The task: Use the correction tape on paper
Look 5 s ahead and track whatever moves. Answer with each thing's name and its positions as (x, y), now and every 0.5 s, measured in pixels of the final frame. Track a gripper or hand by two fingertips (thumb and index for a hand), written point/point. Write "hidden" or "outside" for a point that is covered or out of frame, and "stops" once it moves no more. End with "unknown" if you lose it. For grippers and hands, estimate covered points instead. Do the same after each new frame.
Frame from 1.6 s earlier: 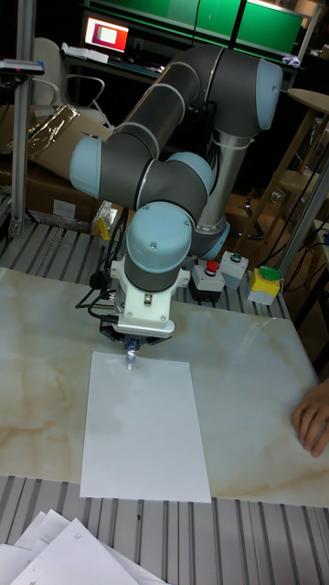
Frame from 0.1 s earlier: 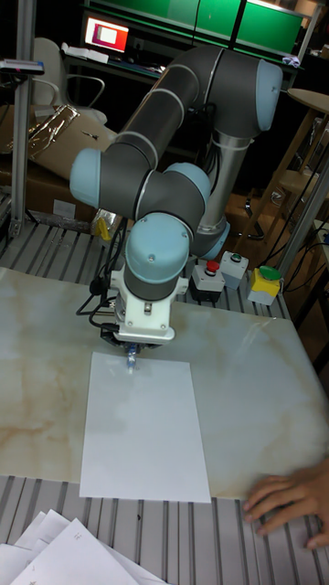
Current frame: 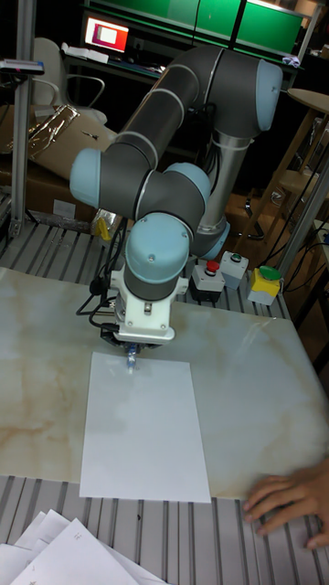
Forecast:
human hand: (308, 546)/(259, 533) (274, 539)/(224, 514) (241, 532)/(189, 494) (221, 527)/(168, 483) stops

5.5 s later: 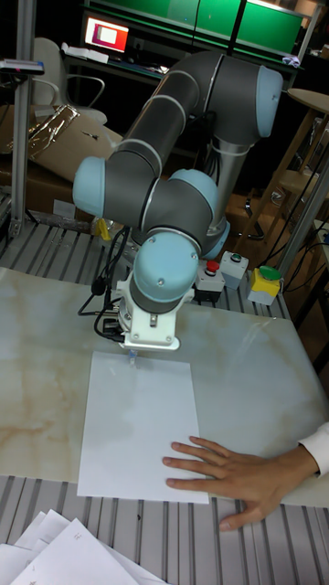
blue correction tape dispenser: (133, 351) (129, 363) (125, 374) (122, 386) (122, 401) (121, 414) (122, 423) (123, 431) (123, 438) (125, 444) (128, 439)
white sheet of paper: (142, 431) (142, 431) (142, 431) (142, 431) (142, 431) (142, 432) (141, 436) (139, 441) (138, 445) (132, 447) (133, 450)
black two-finger gripper: (127, 346)/(139, 347) (123, 358)/(135, 359) (118, 370)/(131, 371) (115, 383)/(128, 384) (116, 397)/(129, 397) (116, 410)/(130, 409) (117, 419)/(131, 417) (118, 428)/(131, 425) (118, 435)/(132, 431) (119, 442)/(134, 436) (119, 440)/(136, 433)
human hand: (221, 527)/(167, 482) (221, 527)/(167, 482) (221, 527)/(167, 482) (221, 527)/(167, 482) (221, 527)/(167, 482) (216, 523)/(165, 478) (192, 504)/(152, 457) (168, 484)/(139, 436) (149, 468)/(129, 419) (132, 469)/(109, 429) (136, 466)/(111, 431)

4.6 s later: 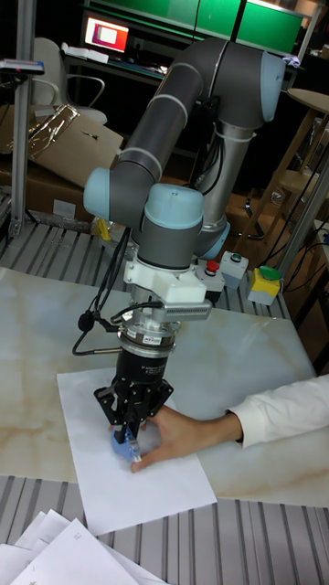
blue correction tape dispenser: (125, 444) (129, 438) (132, 431) (134, 424) (133, 416) (131, 414) (125, 406) (116, 388) (107, 370) stops
white sheet of paper: (132, 447) (133, 450) (134, 453) (134, 454) (133, 453) (133, 453) (134, 453) (136, 454) stops
black two-finger gripper: (119, 442)/(134, 436) (119, 439)/(136, 433) (119, 437)/(139, 429) (119, 431)/(140, 423) (119, 423)/(139, 414) (118, 419)/(137, 411) (114, 409)/(132, 402) (106, 390)/(122, 385) (98, 370)/(113, 368) stops
human hand: (132, 469)/(109, 429) (137, 465)/(111, 432) (143, 461)/(113, 434) (143, 455)/(113, 430) (138, 448)/(112, 417) (146, 432)/(125, 410) (154, 436)/(130, 418) (160, 471)/(125, 447) (167, 506)/(120, 477) (166, 507)/(119, 477) (166, 509)/(118, 478)

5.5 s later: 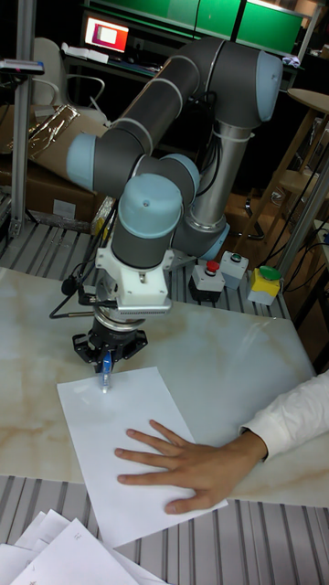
black two-finger gripper: (98, 372)/(112, 370) (98, 371)/(111, 370) (97, 371)/(110, 369) (97, 371)/(110, 369) (97, 370)/(110, 369) (97, 370)/(110, 368) (97, 369)/(111, 367) (97, 366)/(111, 365) (96, 365)/(109, 364) (95, 369)/(109, 367) (97, 373)/(110, 371)

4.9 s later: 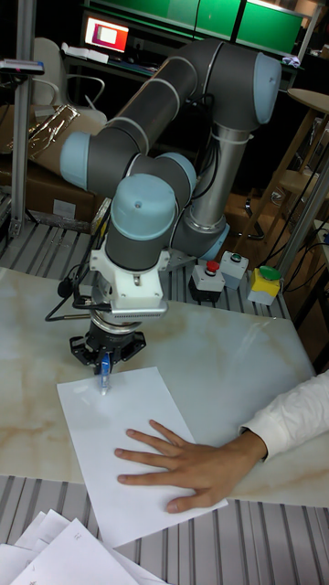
blue correction tape dispenser: (105, 373) (104, 372) (103, 371) (103, 370) (103, 369) (102, 369) (102, 368) (102, 368) (103, 363) (104, 365) (107, 369)
black two-finger gripper: (97, 373)/(111, 372) (96, 372)/(110, 370) (95, 371)/(109, 369) (94, 370)/(108, 369) (94, 370)/(108, 368) (94, 369)/(108, 368) (94, 369)/(108, 367) (94, 368)/(108, 367) (95, 363)/(108, 362) (96, 365)/(110, 364) (98, 369)/(112, 368)

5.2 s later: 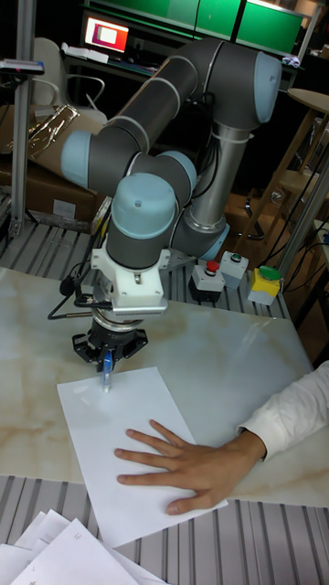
blue correction tape dispenser: (107, 371) (106, 371) (105, 371) (104, 369) (104, 366) (103, 364) (106, 366) (109, 369) (110, 371) stops
black two-finger gripper: (99, 371)/(113, 370) (98, 372)/(112, 370) (97, 372)/(110, 370) (96, 369)/(110, 368) (95, 367)/(109, 365) (95, 364)/(109, 363) (98, 367)/(111, 365) (100, 370)/(114, 368) (102, 372)/(116, 370) stops

